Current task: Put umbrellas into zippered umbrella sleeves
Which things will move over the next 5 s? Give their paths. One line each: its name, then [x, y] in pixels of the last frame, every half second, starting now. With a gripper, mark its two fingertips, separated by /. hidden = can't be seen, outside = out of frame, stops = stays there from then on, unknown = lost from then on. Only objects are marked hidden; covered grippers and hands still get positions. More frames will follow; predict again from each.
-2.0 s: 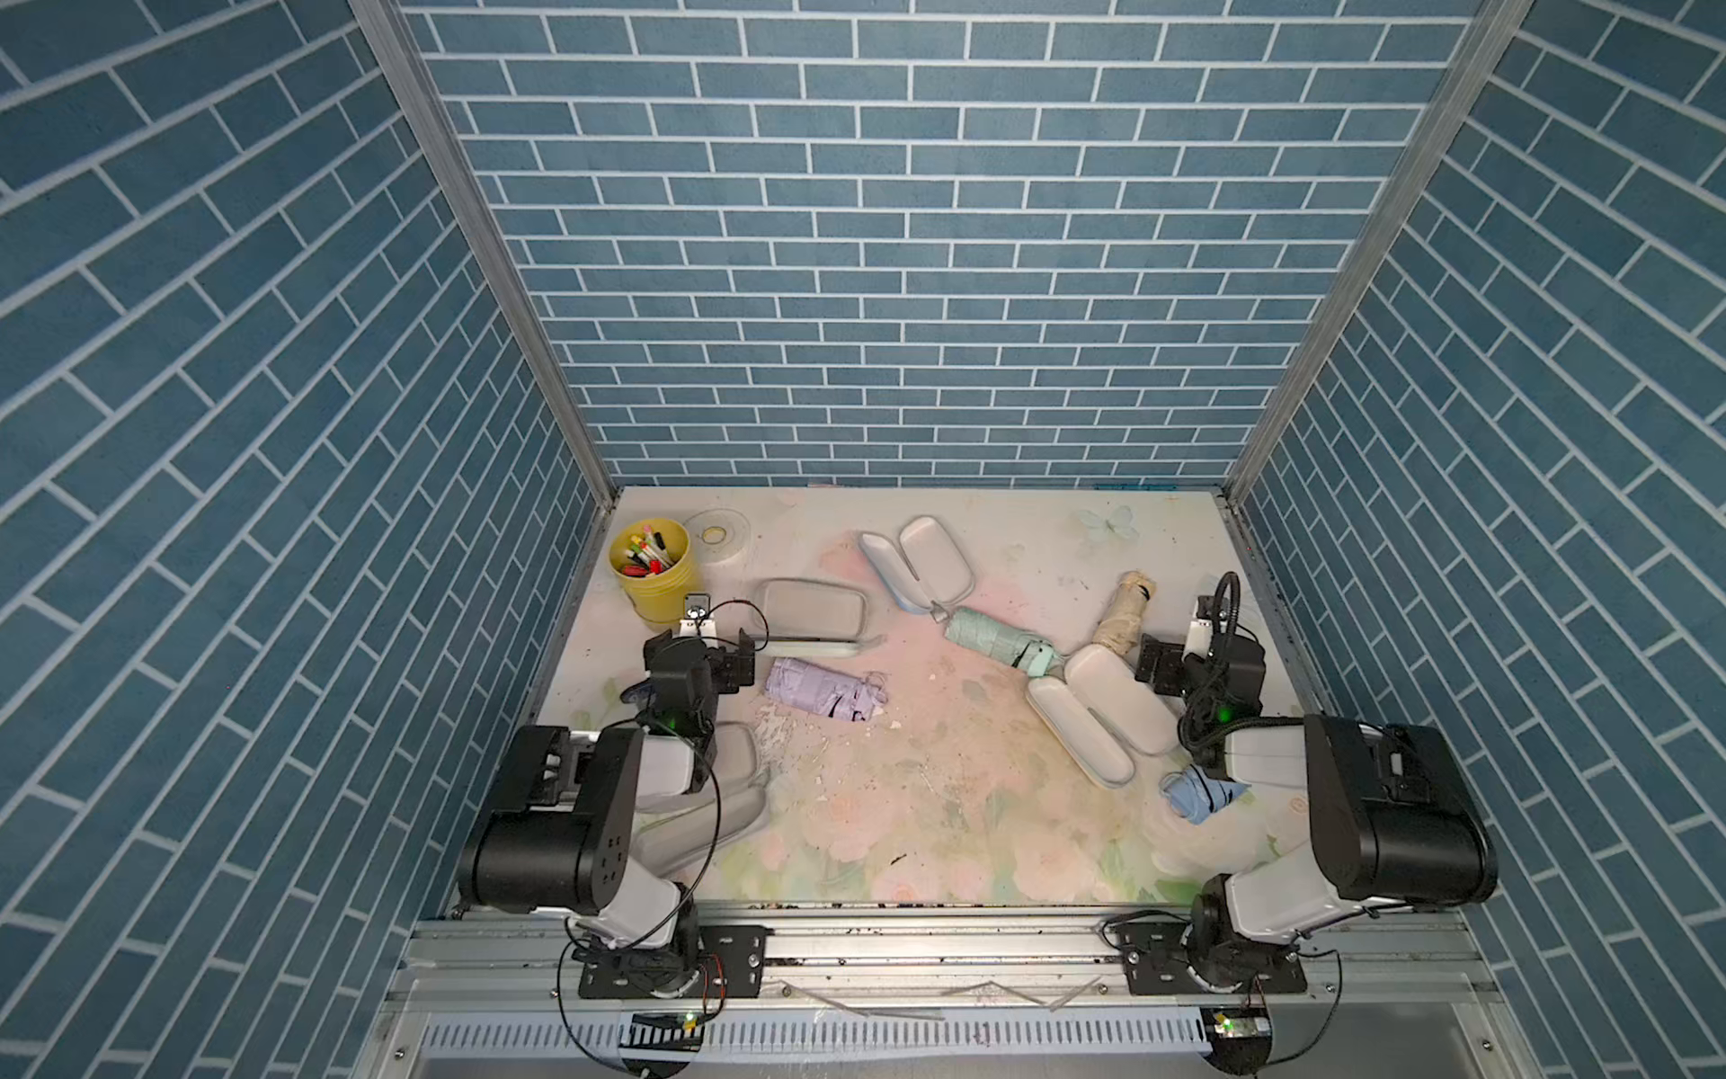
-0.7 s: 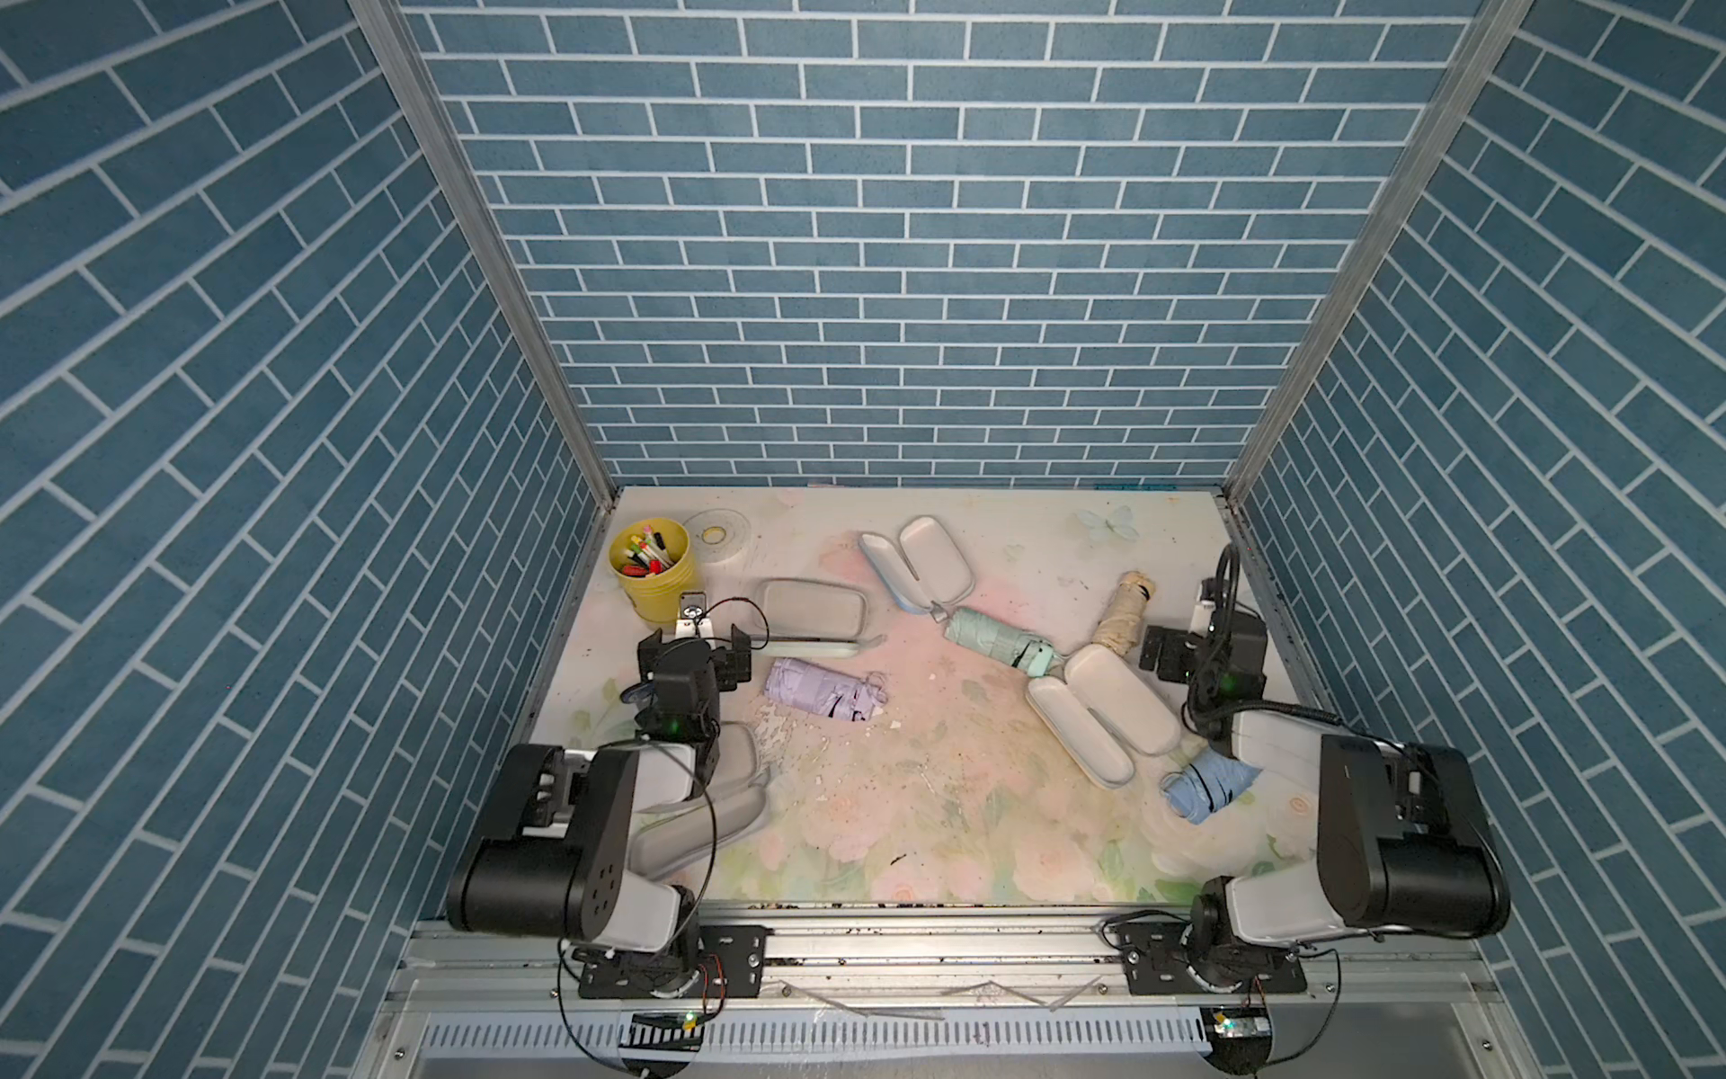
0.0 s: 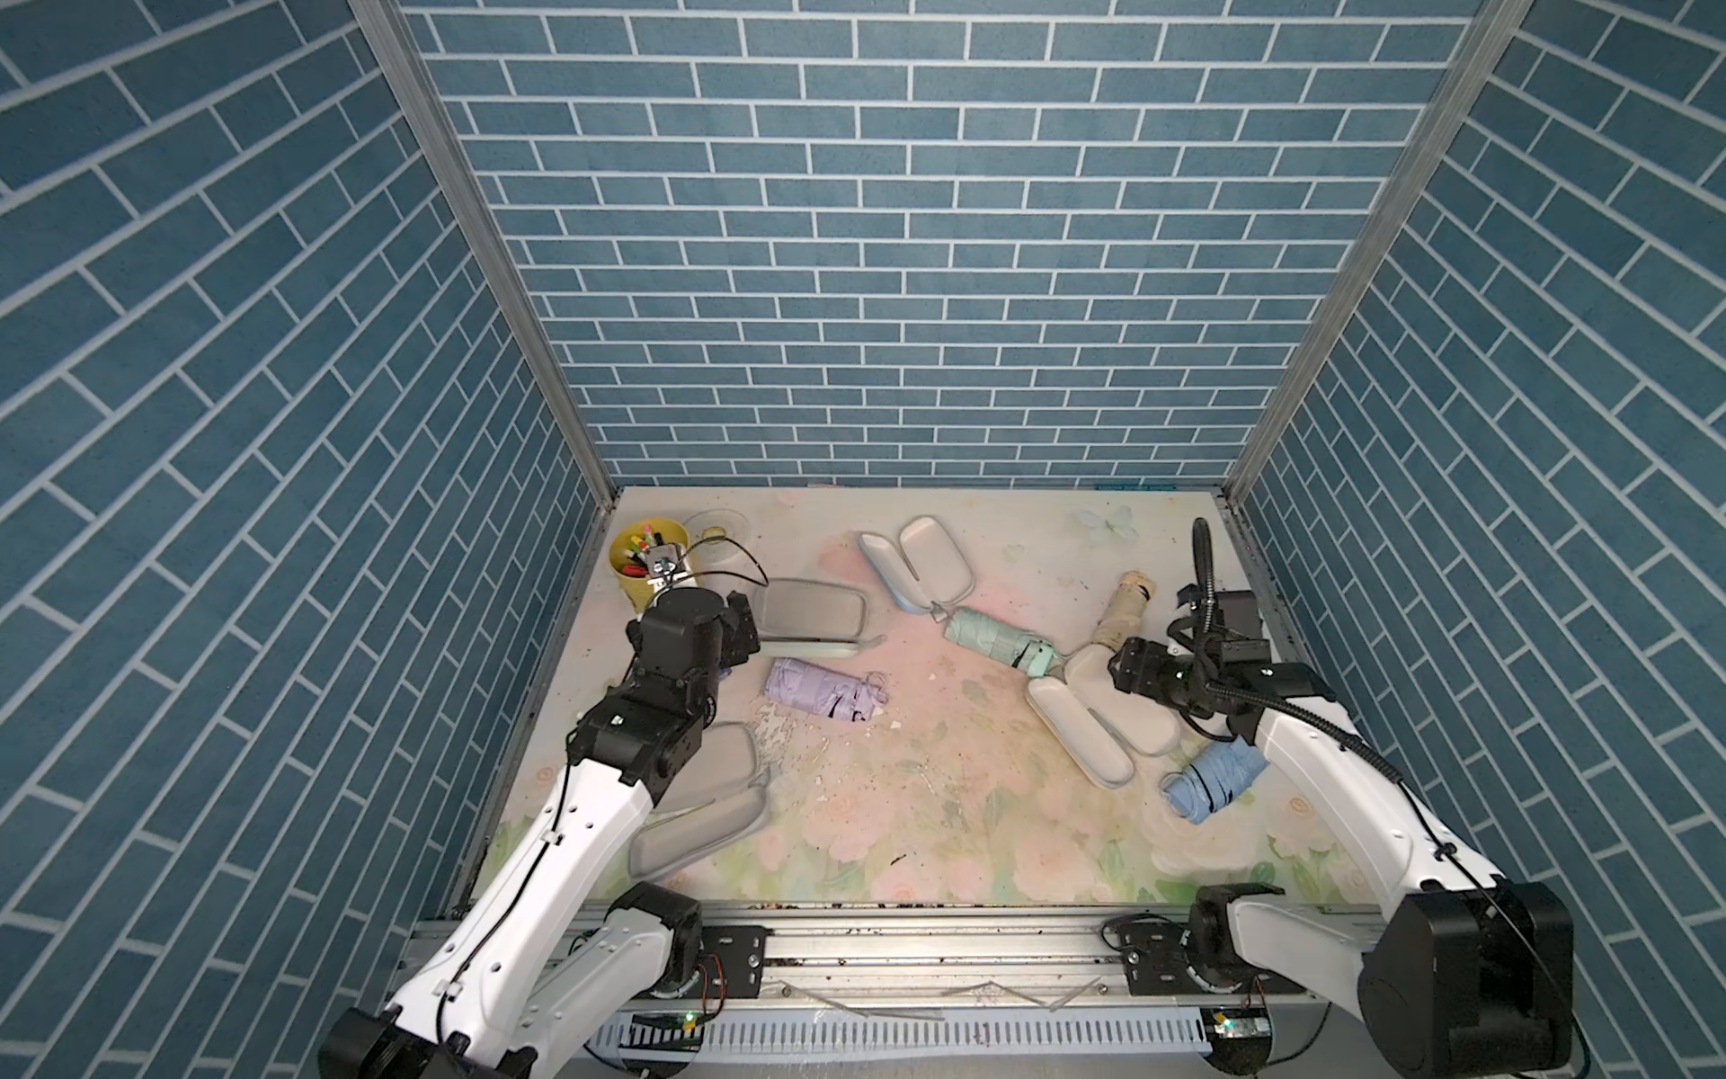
beige zippered umbrella sleeve: [1103, 715] [1103, 716] [1087, 723] [1022, 747] [1022, 747] [1022, 747] [1022, 747] [1020, 747] [1019, 747] stops
beige folded umbrella: [1122, 615] [1122, 615] [1122, 615] [1122, 615] [1122, 615] [1122, 615] [1124, 617] [1032, 663] [1006, 743] [995, 746] [992, 742]
robot's left gripper: [671, 612]/[737, 597] [804, 653]/[863, 655] [823, 660]/[876, 661] [839, 680]/[900, 680] [899, 708]/[952, 709] [923, 715]/[969, 713] [932, 719]/[966, 717] [946, 726]/[962, 723] [954, 734]/[967, 731] stops
robot's right gripper: [1110, 667]/[1159, 684] [1066, 729]/[1116, 728] [1031, 740]/[1033, 740] [1019, 658]/[1060, 665] [1114, 622]/[1166, 642] [1110, 613]/[1159, 631] [1107, 628]/[1138, 639] [1031, 653]/[1053, 653] [995, 785]/[1018, 787] [987, 759]/[1009, 760] [981, 758]/[1013, 754]

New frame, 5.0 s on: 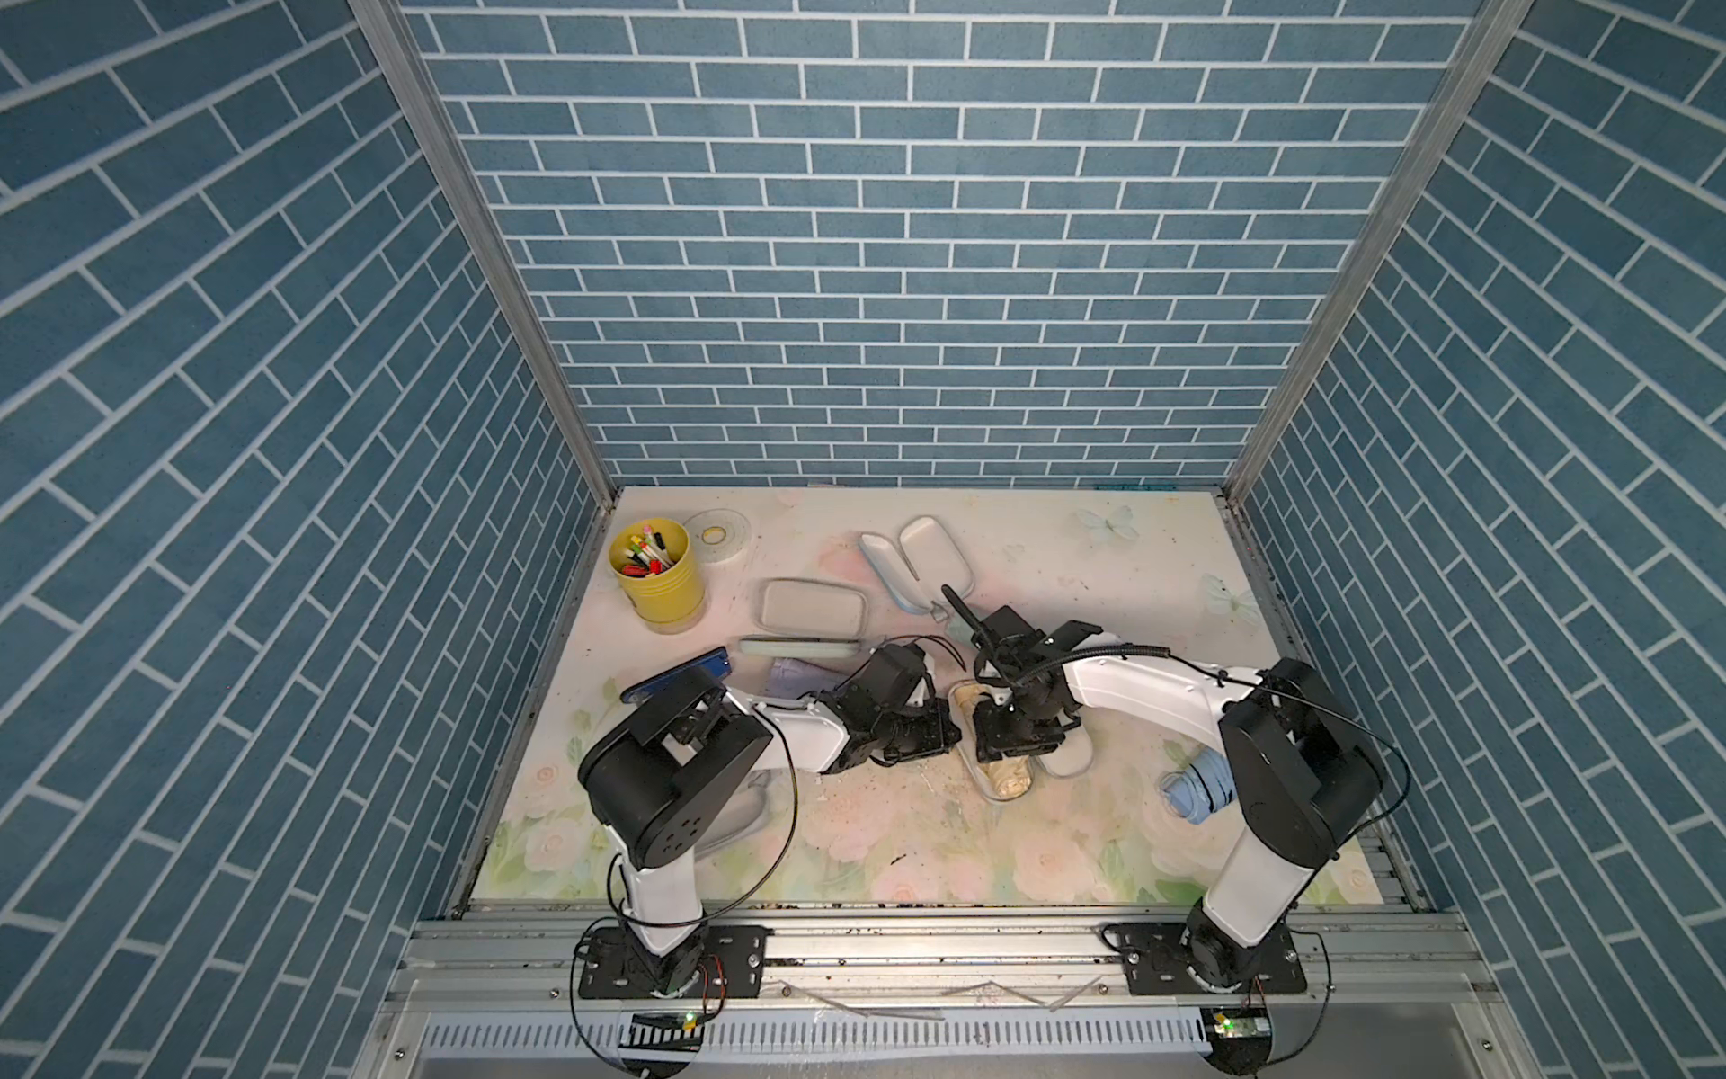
beige zippered umbrella sleeve: [1017, 734] [1019, 736] [1019, 736] [995, 745] [995, 742] [988, 745] [982, 747] [984, 745] [982, 720] [963, 699] [917, 645]
robot's left gripper: [959, 738]/[961, 738] [958, 740]/[961, 740] [958, 743]/[961, 742] [962, 741]/[965, 741] [934, 734]/[967, 725] [947, 742]/[987, 727] [967, 739]/[982, 732] [970, 740]/[984, 729] [932, 720]/[954, 693] [963, 676]/[974, 659] [922, 609]/[928, 602]
robot's right gripper: [981, 758]/[1013, 754] [990, 746]/[1021, 743] [1042, 739]/[1083, 755] [976, 757]/[1012, 759] [1004, 744]/[1026, 748] [1010, 754]/[1036, 764] [989, 757]/[1013, 769] [989, 754]/[1002, 763] [987, 728]/[994, 735] [972, 707]/[977, 713] [999, 652]/[1020, 651]

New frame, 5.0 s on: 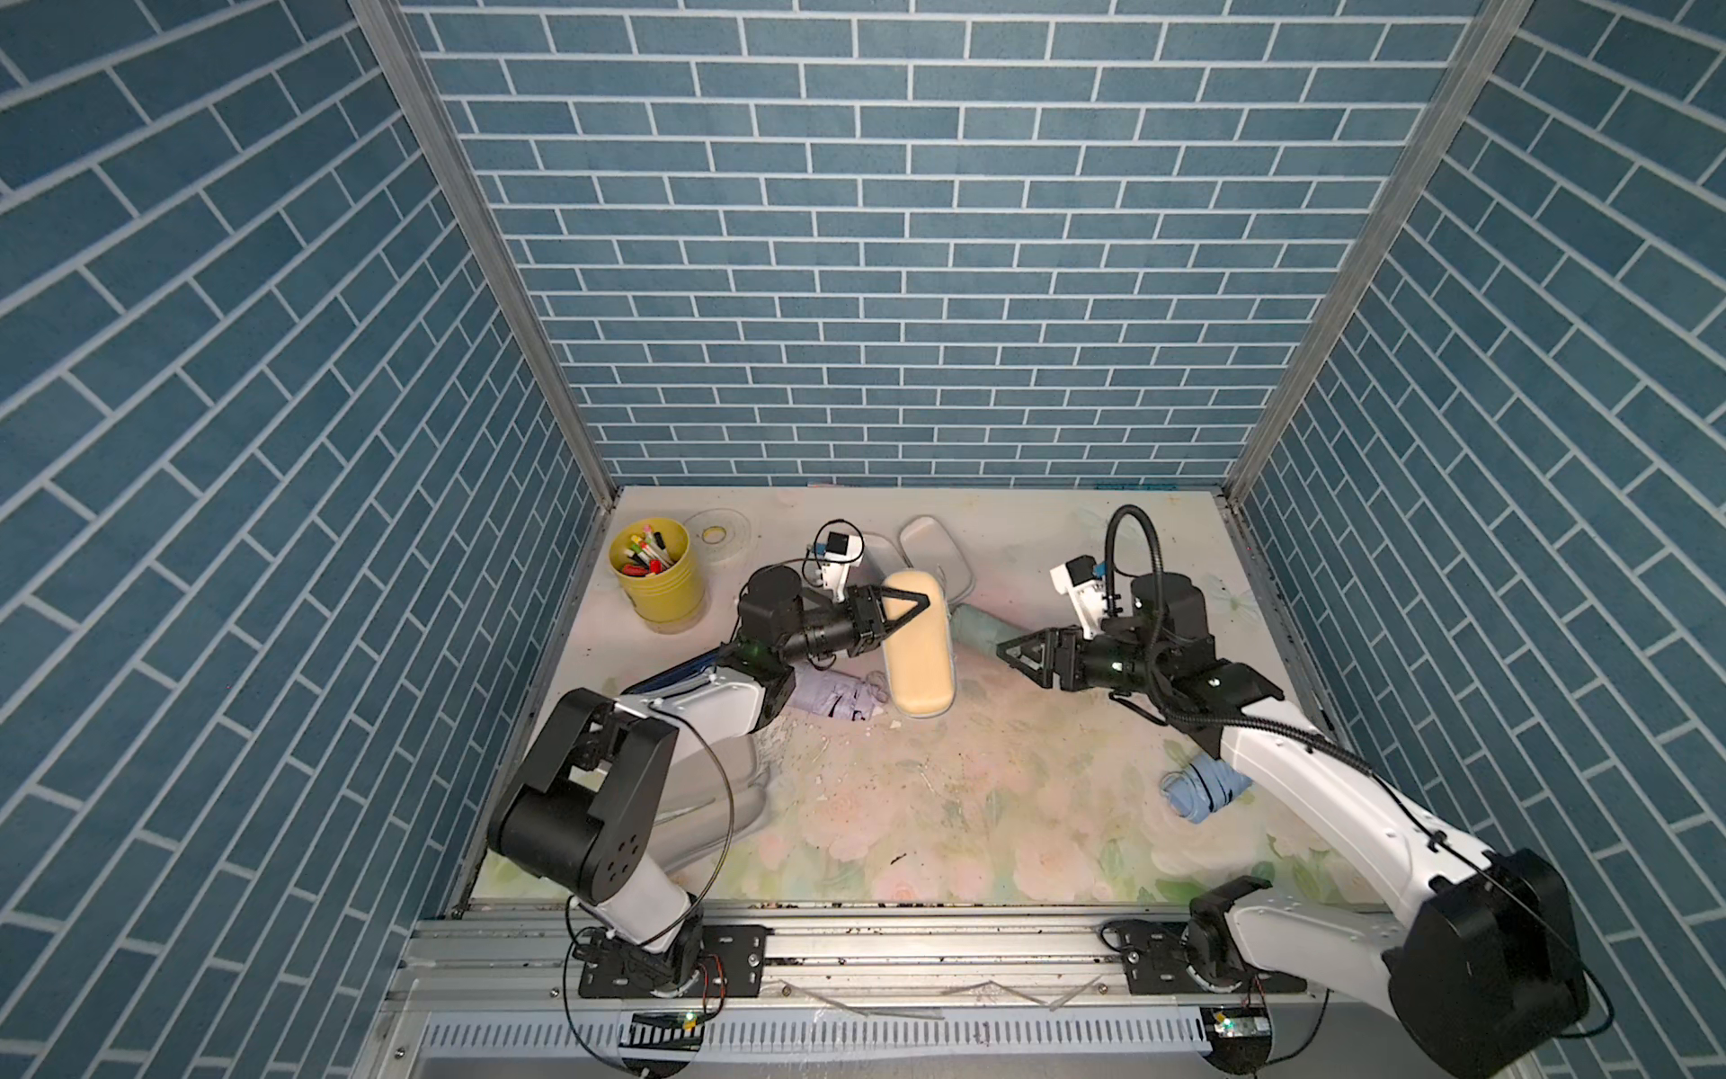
beige zippered umbrella sleeve: [917, 645] [922, 650] [928, 661] [928, 664] [926, 645] [918, 630] [907, 613] [895, 593] [887, 584] [905, 591] [946, 603]
robot's left gripper: [922, 609]/[928, 602] [933, 616]/[938, 611] [942, 625]/[948, 621] [940, 626]/[947, 623] [938, 603]/[945, 601] [915, 595]/[925, 593] [888, 587]/[899, 581] [863, 568]/[875, 560] [863, 565]/[870, 555] [871, 573]/[876, 561] [844, 611]/[861, 583]
robot's right gripper: [999, 652]/[1020, 651] [979, 701]/[996, 680] [953, 693]/[966, 672] [955, 682]/[955, 682] [949, 713]/[949, 713] [933, 717]/[933, 717] [919, 708]/[919, 708] [874, 681]/[897, 671] [916, 622]/[943, 640] [927, 599]/[937, 615] [982, 602]/[986, 611]

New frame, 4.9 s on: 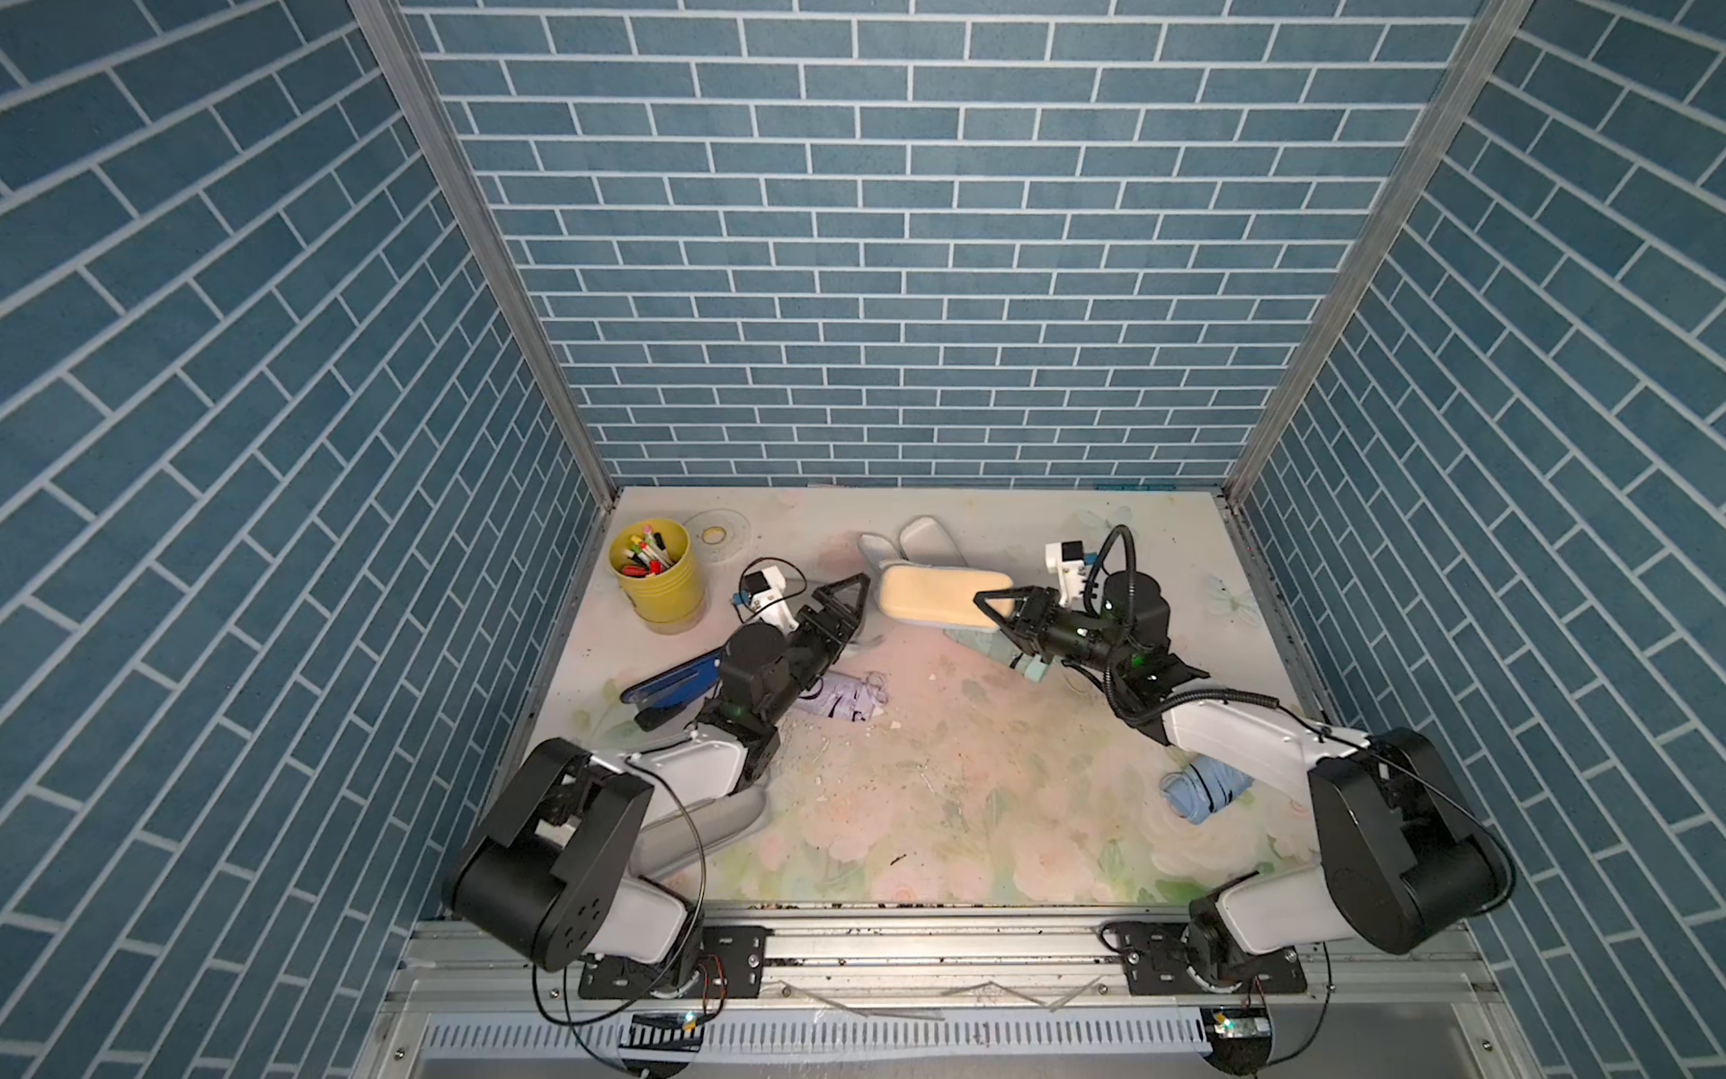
beige zippered umbrella sleeve: [947, 596] [944, 645] [949, 654] [951, 649] [946, 641] [944, 628] [944, 623] [944, 628] [937, 615] [953, 620] [984, 660]
robot's left gripper: [852, 607]/[868, 580] [874, 636]/[897, 620] [927, 656]/[938, 648] [940, 659]/[945, 653] [930, 643]/[934, 638] [930, 633]/[934, 627] [932, 633]/[935, 627] [932, 634]/[936, 628] [925, 620]/[929, 612] [948, 628]/[952, 619] [944, 685]/[958, 664]
robot's right gripper: [976, 598]/[980, 607] [978, 631]/[983, 636] [975, 641]/[979, 646] [974, 622]/[981, 630] [1015, 624]/[1032, 627] [998, 637]/[1022, 623] [991, 618]/[1003, 609] [992, 623]/[992, 623] [975, 651]/[1016, 633] [972, 610]/[999, 627] [996, 627]/[1004, 634]

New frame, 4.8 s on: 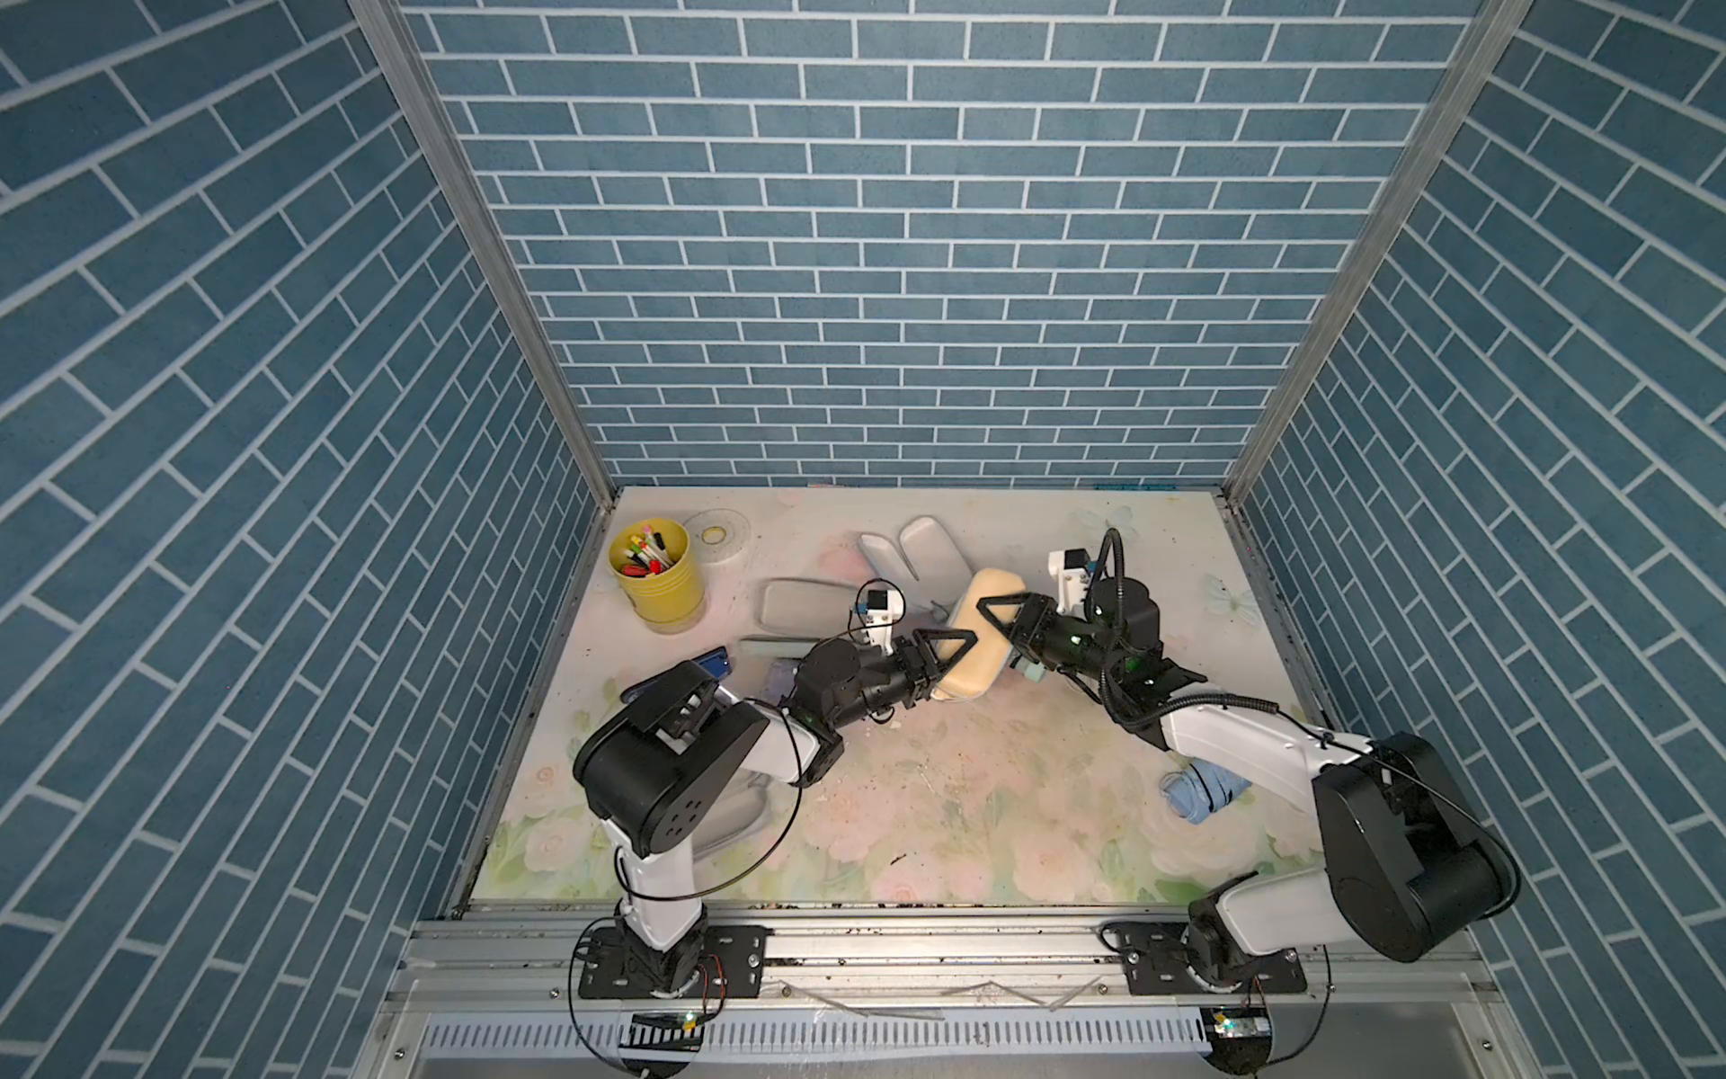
beige zippered umbrella sleeve: [979, 634] [994, 713] [995, 749] [978, 749] [979, 747] [973, 743] [969, 739] [975, 734] [981, 730] [993, 728] [999, 727]
robot's left gripper: [967, 655]/[975, 639] [888, 674]/[929, 659] [859, 702]/[897, 693] [920, 758]/[967, 757] [933, 737]/[981, 738] [946, 757]/[966, 753] [941, 748]/[956, 744] [903, 730]/[934, 713] [916, 714]/[946, 697] [936, 723]/[977, 719] [959, 742]/[984, 738]
robot's right gripper: [983, 604]/[992, 614] [986, 707]/[1000, 713] [998, 720]/[1035, 731] [999, 741]/[1008, 744] [1012, 734]/[1032, 742] [987, 729]/[1005, 742] [980, 717]/[982, 719] [979, 703]/[979, 704] [983, 681]/[983, 681] [994, 713]/[1017, 725] [1003, 741]/[1024, 752]

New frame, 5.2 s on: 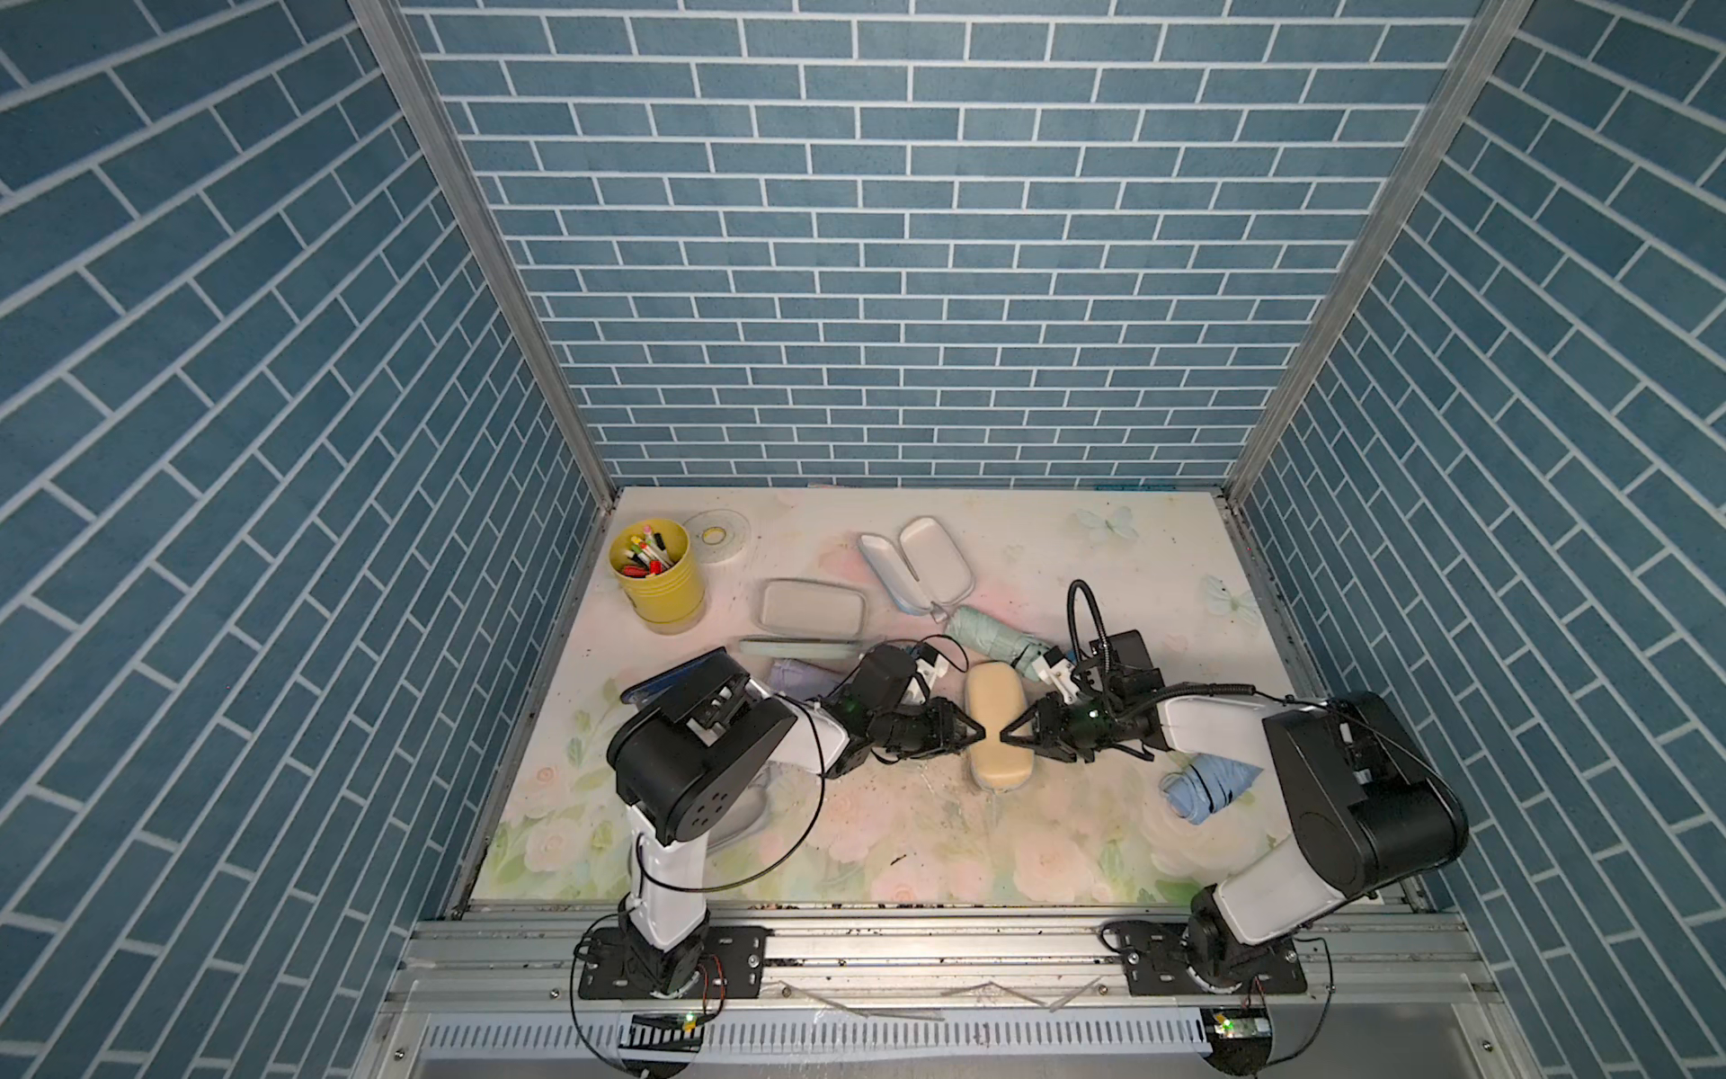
beige zippered umbrella sleeve: [998, 726] [995, 693] [957, 680] [947, 671] [954, 668] [958, 672] [959, 673] [960, 674] [952, 679] [945, 684] [938, 688]
robot's left gripper: [973, 739]/[985, 736] [914, 702]/[942, 680] [948, 670]/[967, 658] [948, 658]/[956, 649] [962, 644]/[967, 641] [968, 657]/[973, 654] [969, 657]/[973, 653] [971, 659]/[976, 657] [970, 661]/[976, 660] [964, 667]/[969, 665] [950, 667]/[955, 662]
robot's right gripper: [1001, 739]/[1010, 745] [1000, 709]/[1003, 711] [964, 688]/[968, 691] [1012, 651]/[1028, 651] [998, 648]/[1016, 632] [988, 645]/[1003, 627] [986, 643]/[998, 627] [993, 637]/[1003, 623] [992, 638]/[1000, 627] [993, 646]/[994, 646] [985, 661]/[986, 660]

